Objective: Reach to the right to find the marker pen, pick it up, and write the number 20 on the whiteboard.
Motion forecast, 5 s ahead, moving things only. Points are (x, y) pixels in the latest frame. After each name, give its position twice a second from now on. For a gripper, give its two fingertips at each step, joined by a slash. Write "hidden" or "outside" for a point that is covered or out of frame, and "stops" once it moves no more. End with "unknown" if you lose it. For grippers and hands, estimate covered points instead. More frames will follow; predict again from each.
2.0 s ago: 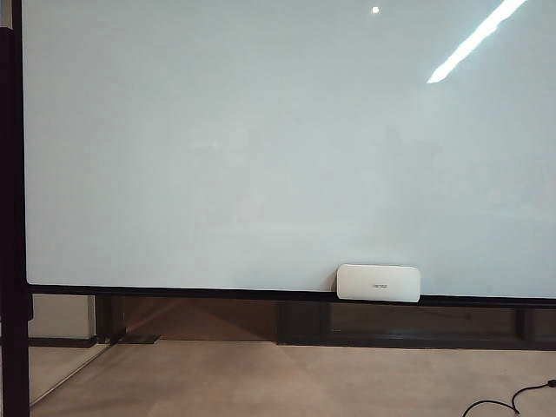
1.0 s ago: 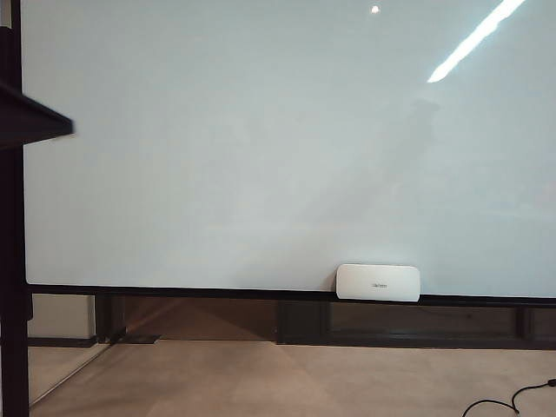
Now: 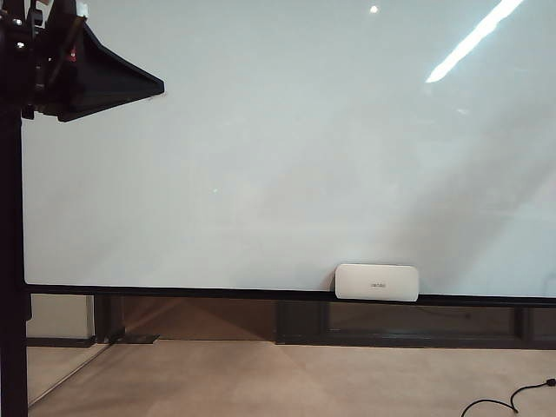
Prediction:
robot's left gripper: (164, 94)/(164, 94) (165, 94)/(166, 94) (166, 138)/(166, 138) (156, 160)/(156, 160) (149, 168)/(149, 168) (144, 182)/(144, 182) (143, 188)/(143, 188) stops

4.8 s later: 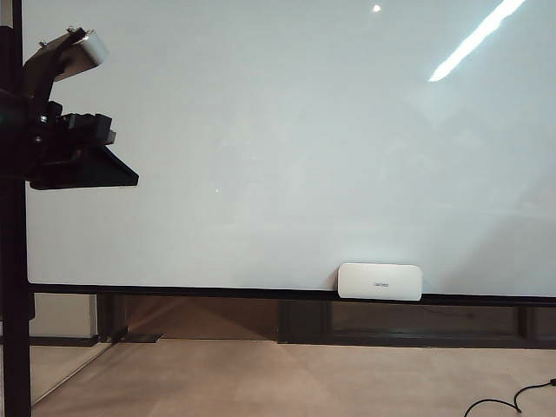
robot's left gripper: (143, 189)/(143, 189) (143, 189)/(143, 189) (145, 185)/(145, 185) (155, 164)/(155, 164) (161, 133)/(161, 133) (126, 24)/(126, 24) outside outside outside outside outside

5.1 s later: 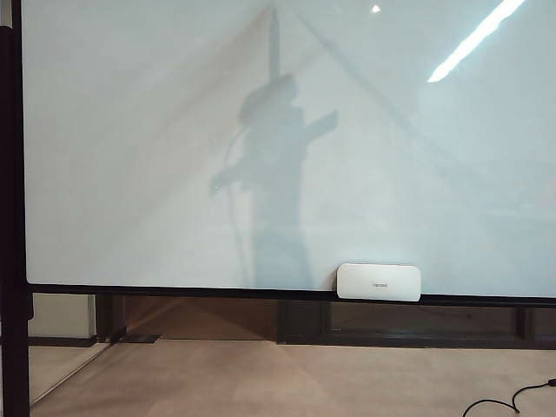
marker pen: hidden hidden hidden (286, 2) hidden hidden hidden hidden (293, 69) (296, 87) (299, 92)
robot's right gripper: outside outside outside outside (315, 1)/(321, 0) (319, 18)/(325, 17) (321, 58)/(327, 58) (319, 60)/(325, 60) (297, 86)/(303, 86) (304, 104)/(310, 103) (309, 111)/(314, 110)

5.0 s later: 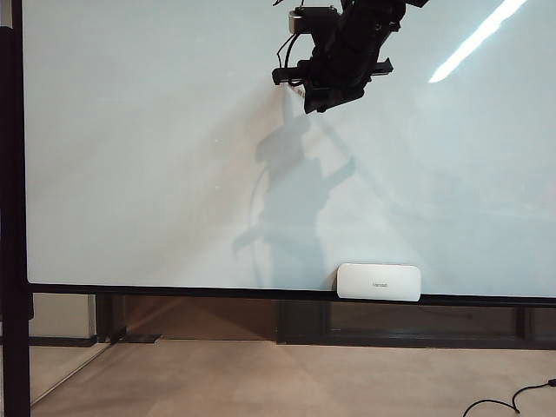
marker pen: (300, 92) (326, 69) hidden hidden hidden hidden hidden hidden hidden (341, 78) (341, 87)
robot's right gripper: (309, 111)/(315, 110) (331, 112)/(337, 111) (341, 20)/(347, 20) (352, 18)/(358, 18) (352, 20)/(358, 19) (349, 19)/(355, 19) (348, 25)/(354, 24) (346, 25)/(352, 24) (351, 57)/(357, 56) (351, 113)/(356, 112) (352, 119)/(358, 118)

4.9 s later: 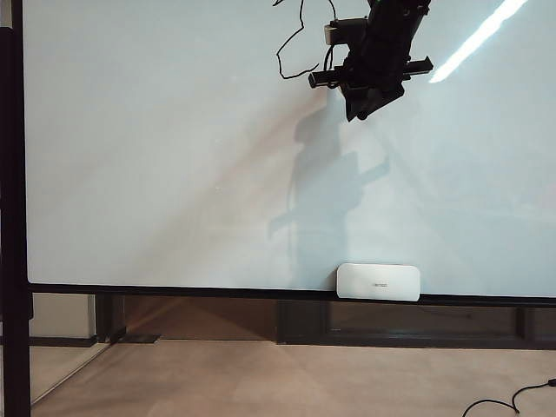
marker pen: (341, 87) hidden (366, 57) hidden hidden hidden hidden (370, 68) (378, 86) hidden hidden
robot's right gripper: (351, 119)/(356, 118) (374, 124)/(380, 122) (383, 107)/(389, 106) (350, 18)/(356, 17) (345, 40)/(351, 39) (378, 47)/(383, 46) (381, 64)/(387, 63) (383, 101)/(389, 100) (395, 125)/(401, 124) (403, 54)/(410, 53) outside

